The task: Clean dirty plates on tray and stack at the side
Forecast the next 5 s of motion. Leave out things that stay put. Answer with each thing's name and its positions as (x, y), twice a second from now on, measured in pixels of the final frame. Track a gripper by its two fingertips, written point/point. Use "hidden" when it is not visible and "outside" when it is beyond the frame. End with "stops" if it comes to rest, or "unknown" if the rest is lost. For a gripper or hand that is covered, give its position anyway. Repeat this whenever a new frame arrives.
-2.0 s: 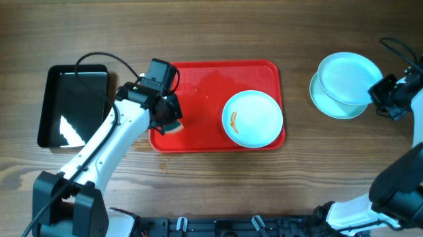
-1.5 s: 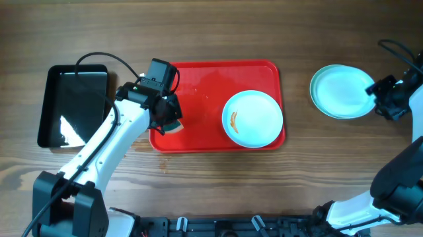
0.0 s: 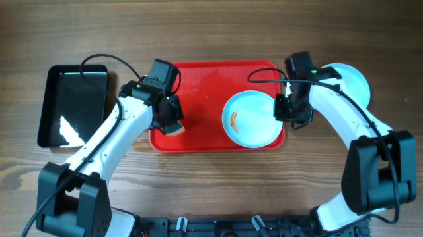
light blue plate: (252, 119) (251, 119) (250, 119) (249, 119) (249, 119) (248, 120) (247, 120) (247, 120) (235, 120) (220, 120) (209, 120)
robot's right gripper: (279, 119)/(288, 120) (276, 120)/(286, 121) (277, 126)/(283, 127) (277, 125)/(283, 126) (276, 122)/(282, 123) (275, 125)/(279, 126) (276, 125)/(279, 126) (272, 123)/(278, 125) (269, 120)/(272, 121) (242, 117)/(247, 118) (250, 121)/(254, 122)

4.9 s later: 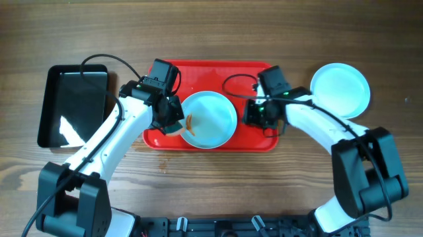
light blue plate: (208, 120) (213, 121) (218, 122) (221, 123) (221, 123) (220, 121) (216, 118) (207, 116) stops
orange and green sponge: (174, 127) (174, 127) (174, 127) (175, 127) (176, 126) (178, 125) (185, 122) (201, 120) (206, 122) (198, 121) (185, 118)
red tray: (211, 106) (216, 107) (222, 108) (225, 109) stops
robot's left gripper: (170, 117)/(170, 117) (170, 117)/(170, 117) (170, 117)/(170, 117) (172, 115)/(172, 115) (172, 116)/(172, 116) (172, 116)/(173, 116) (183, 111)/(183, 111) (196, 113)/(196, 113) (204, 116)/(204, 116) (189, 115)/(189, 115) (177, 109)/(177, 109)
robot's right gripper: (243, 121)/(247, 122) (267, 124)/(268, 124) (274, 126)/(274, 126) (275, 120)/(277, 121) (253, 116)/(261, 118) (248, 120)/(251, 120) (241, 122)/(241, 122) (235, 118)/(235, 118) stops

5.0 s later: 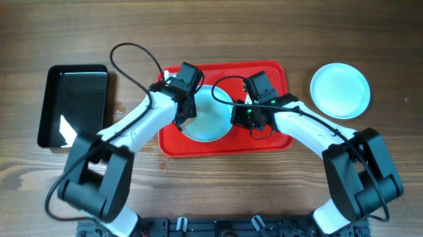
light blue plate: (205, 114) (205, 115) (204, 116) (198, 117) (190, 117) (189, 117) (189, 116) (189, 116) (194, 113) (199, 113) (204, 113)
orange and green sponge: (185, 118) (201, 111) (198, 116) (181, 121) (188, 116) (183, 115) (181, 117) (180, 118) (191, 113) (189, 117) (186, 120)
robot's left gripper: (177, 109)/(177, 109) (203, 99)/(204, 99) (197, 107)/(197, 107) (174, 113)/(174, 113) (184, 104)/(184, 104) (178, 105)/(178, 105) (176, 108)/(176, 108) (175, 108)/(175, 108) (188, 103)/(188, 103) (199, 111)/(199, 111) (176, 111)/(176, 111)
robot's right gripper: (234, 120)/(234, 120) (234, 120)/(234, 120) (234, 120)/(234, 120) (232, 120)/(233, 120) (234, 119)/(234, 119) (217, 111)/(229, 113) (214, 113)/(225, 115) (217, 114)/(217, 114) (223, 115)/(223, 115) (232, 117)/(232, 117) (232, 117)/(233, 117)

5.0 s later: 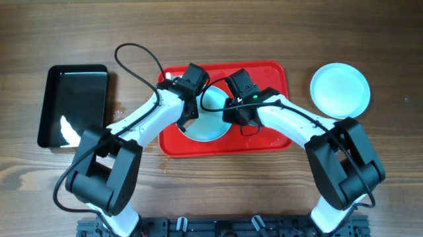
light blue plate: (204, 113) (204, 113) (204, 113) (203, 114) (204, 113) (224, 99) (247, 74) (255, 68) (261, 73) (273, 83) (282, 83)
orange and green sponge: (186, 120) (188, 113) (196, 113) (190, 122) (177, 116) (177, 114) (184, 119) (185, 118) stops
robot's left gripper: (176, 111)/(176, 111) (169, 98)/(169, 98) (201, 108)/(201, 108) (175, 119)/(175, 119) (161, 103)/(161, 103) (172, 104)/(172, 104) (179, 110)/(179, 110) (179, 111)/(180, 110) (179, 111)/(180, 110) (179, 111)/(180, 110) (183, 108)/(183, 108)
robot's right gripper: (232, 117)/(233, 117) (233, 116)/(233, 117) (233, 116)/(233, 116) (231, 117)/(231, 117) (233, 116)/(233, 116) (252, 97)/(252, 97) (282, 63)/(282, 63) (269, 54)/(269, 53) (270, 52)/(270, 52) (281, 63)/(281, 62) (296, 66)/(296, 66)

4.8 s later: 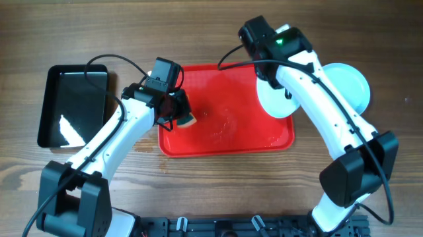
light blue plate: (280, 90) (285, 73) (335, 65) (348, 86) (341, 91) stops
orange and green sponge: (186, 116) (187, 116) (188, 116) (188, 116) (188, 116) (143, 108) (98, 100) (94, 107) (94, 110) stops
robot's left gripper: (181, 108)/(181, 108) (183, 110)/(183, 110) (183, 110)/(183, 109) (183, 110)/(184, 110) (183, 110)/(183, 110) (156, 88)/(156, 88) (84, 91)/(84, 91) (72, 100)/(84, 90) (81, 103)/(88, 97) (79, 103)/(93, 92) (84, 106)/(97, 95)
robot's right gripper: (304, 68)/(304, 68) (304, 64)/(304, 64) (370, 78)/(370, 79) (375, 103)/(375, 103) (356, 91)/(371, 106) (314, 77)/(330, 90) (247, 92)/(268, 95) (225, 106)/(246, 104) (225, 109)/(247, 108) stops

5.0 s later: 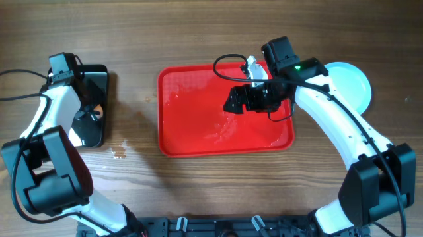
orange and green sponge: (96, 111) (93, 114) (83, 117) (76, 126) (72, 132) (74, 135) (63, 138) (68, 133) (68, 118) (83, 88) (92, 97)
robot's left gripper: (84, 106)/(97, 95) (92, 106)/(94, 104) (73, 104)/(73, 104) (49, 116)/(58, 112) (51, 114)/(61, 108) (64, 130)/(83, 117) (51, 142)/(65, 127) (62, 128)/(63, 127) (60, 112)/(60, 112) (85, 92)/(85, 91) (80, 109)/(84, 101)

